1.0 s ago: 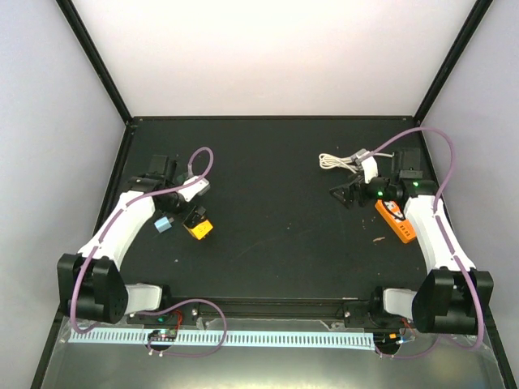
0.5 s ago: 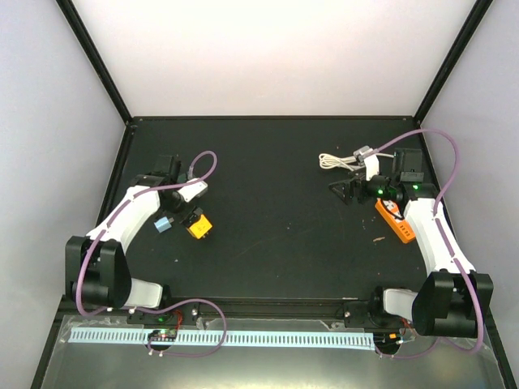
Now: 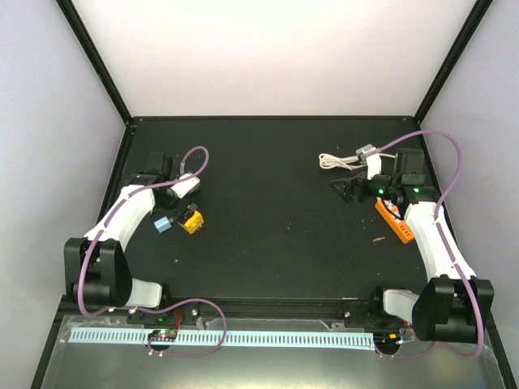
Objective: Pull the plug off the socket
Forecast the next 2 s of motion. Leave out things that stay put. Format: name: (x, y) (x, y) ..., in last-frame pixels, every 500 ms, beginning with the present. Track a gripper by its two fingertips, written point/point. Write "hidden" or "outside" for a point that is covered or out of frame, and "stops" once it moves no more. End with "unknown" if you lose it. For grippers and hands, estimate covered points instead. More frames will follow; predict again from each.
left gripper: (199, 212)/(182, 225) (197, 199)/(181, 213) (192, 206)/(177, 221) (189, 210)/(175, 225) (189, 209)/(173, 225)
right gripper: (330, 183)/(348, 202) (336, 177)/(352, 201) (344, 177)/(353, 203) (348, 183)/(354, 209) (349, 186)/(354, 213)

